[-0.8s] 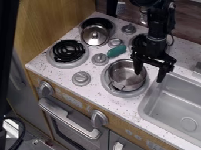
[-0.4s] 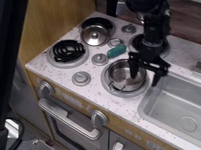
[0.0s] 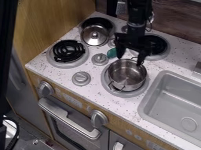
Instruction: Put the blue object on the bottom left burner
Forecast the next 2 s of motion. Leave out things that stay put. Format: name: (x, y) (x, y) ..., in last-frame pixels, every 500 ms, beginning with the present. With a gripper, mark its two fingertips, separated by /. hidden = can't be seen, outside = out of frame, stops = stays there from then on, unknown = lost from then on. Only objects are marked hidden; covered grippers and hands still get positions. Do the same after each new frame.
teal toy cucumber: (117, 51) (117, 51) (117, 51) (114, 51) (102, 49)
black robot gripper: (119, 58)/(138, 66) (109, 50)/(126, 55) (103, 54)/(119, 59) (103, 55)/(116, 59) (93, 54)/(104, 58)

